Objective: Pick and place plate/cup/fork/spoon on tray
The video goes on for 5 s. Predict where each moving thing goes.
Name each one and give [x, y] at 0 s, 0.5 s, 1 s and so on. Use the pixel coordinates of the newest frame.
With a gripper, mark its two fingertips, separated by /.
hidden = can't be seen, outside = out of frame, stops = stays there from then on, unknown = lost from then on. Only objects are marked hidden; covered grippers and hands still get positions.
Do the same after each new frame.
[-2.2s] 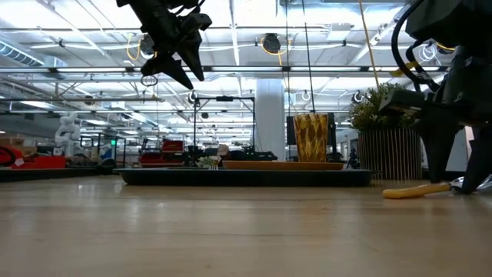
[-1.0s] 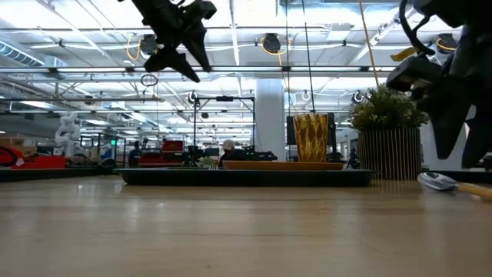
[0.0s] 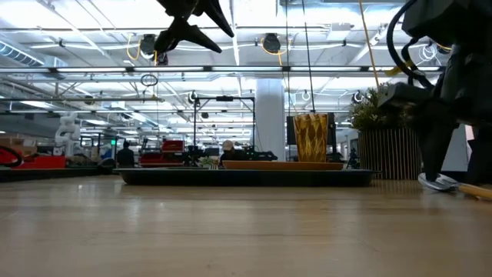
metal spoon with wooden handle: [464, 187] [457, 171] [450, 154] [424, 113] [372, 77] [342, 43] [331, 36] [320, 26] [311, 10] hidden hidden
robot's left gripper: [222, 52]/[233, 38] [223, 51]/[233, 37] [223, 51]/[233, 37] [233, 31]/[243, 12] [264, 19]/outside [321, 32]/outside [315, 57]/[342, 37] [322, 52]/[325, 50] outside outside outside
robot's right gripper: [421, 196]/[455, 208] [437, 208]/[456, 214] [439, 202]/[442, 203] [389, 134]/[390, 134] [350, 83]/[350, 84] [333, 50]/[334, 51] [326, 42]/[326, 43] [326, 42]/[326, 43] outside/[326, 0] outside outside

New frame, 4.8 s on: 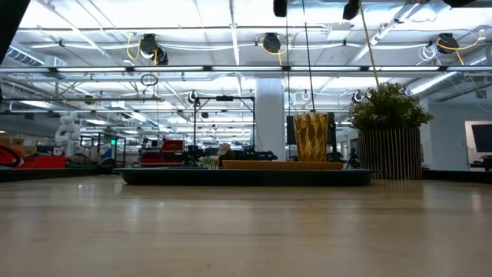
metal spoon with wooden handle: hidden hidden [328, 10] [318, 24] [309, 33] [311, 40] [312, 44] [310, 49] [305, 55] [288, 43] [244, 53]
robot's left gripper: outside outside outside outside [298, 25]/[314, 10] [296, 37]/[311, 23] [298, 43]/[312, 30] [303, 39]/[308, 34] [300, 45]/[302, 43] [293, 20]/[295, 19] [243, 42]/[244, 41]
robot's right gripper: outside outside [324, 11]/[324, 13] [311, 25]/[311, 27] [304, 47]/[304, 49] [307, 57]/[307, 58] [305, 63]/[306, 64] [304, 66]/[304, 67] [304, 64]/[306, 67] [321, 61]/[325, 69] [351, 74]/[356, 83]

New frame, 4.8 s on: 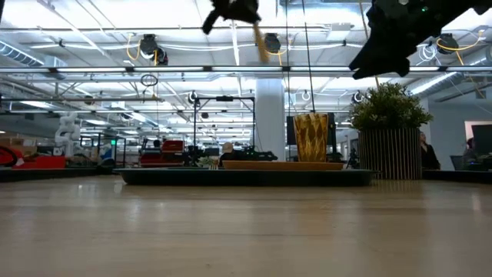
metal spoon with wooden handle: [258, 32] [218, 95] [185, 147] [177, 152] hidden hidden hidden hidden [199, 127] [224, 57] [238, 23]
robot's left gripper: [261, 21]/[262, 20] [223, 86]/[225, 85] [192, 146]/[194, 146] [188, 156]/[190, 155] [185, 157]/[189, 155] [187, 156]/[196, 153] [178, 171]/[195, 167] [192, 179]/[199, 177] [208, 132]/[209, 132] [235, 49]/[236, 48] [242, 21]/[242, 20]
robot's right gripper: [348, 75]/[352, 83] [351, 72]/[356, 82] [352, 70]/[357, 82] [352, 69]/[357, 81] [348, 62]/[352, 75] [348, 61]/[352, 75] [348, 61]/[353, 75] [349, 57]/[353, 72] [323, 27]/[325, 45] [259, 12]/[263, 32] [232, 11]/[238, 40]

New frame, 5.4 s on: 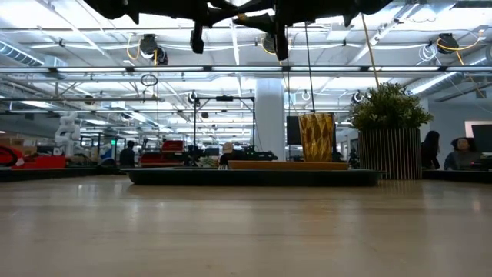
robot's left gripper: [242, 12]/[242, 11] outside outside outside outside outside outside outside outside outside outside
robot's right gripper: [233, 17]/[234, 24] outside outside outside outside outside outside outside outside outside outside

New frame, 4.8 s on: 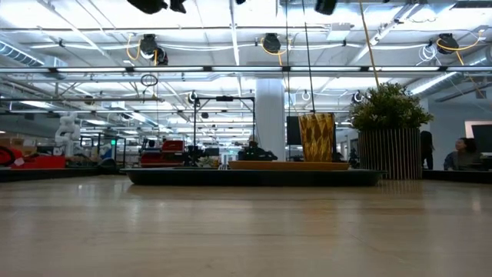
metal spoon with wooden handle: hidden [254, 35] [203, 106] [182, 156] [187, 166] hidden hidden hidden hidden hidden hidden
robot's left gripper: outside [259, 29]/[259, 27] [200, 110]/[202, 109] [188, 154]/[191, 154] [187, 163]/[190, 163] [192, 170]/[195, 170] [186, 156]/[197, 154] [187, 71]/[194, 66] [172, 19]/[175, 11] outside [140, 30]/[140, 29]
robot's right gripper: outside outside outside outside outside outside outside outside outside outside [334, 18]/[334, 18]

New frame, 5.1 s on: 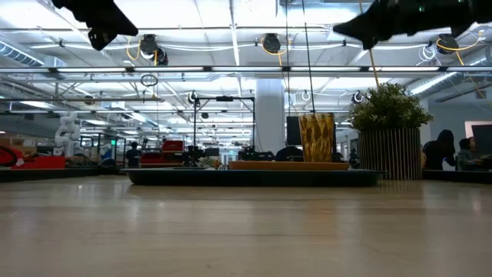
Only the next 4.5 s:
robot's left gripper: [137, 34]/[137, 34] [144, 50]/[144, 50] [132, 100]/[132, 99] [143, 89]/[143, 89] [144, 82]/[144, 82] [145, 82]/[145, 82] [148, 75]/[147, 75] [148, 74]/[148, 74] [146, 67]/[146, 66] [124, 64]/[124, 64]
robot's right gripper: [334, 30]/[334, 30] [342, 54]/[342, 54] [351, 79]/[351, 79] [356, 80]/[356, 80] [370, 69]/[370, 69] [377, 70]/[377, 70] [381, 69]/[381, 69] [383, 78]/[383, 78] [383, 89]/[383, 89] [383, 89]/[383, 89]

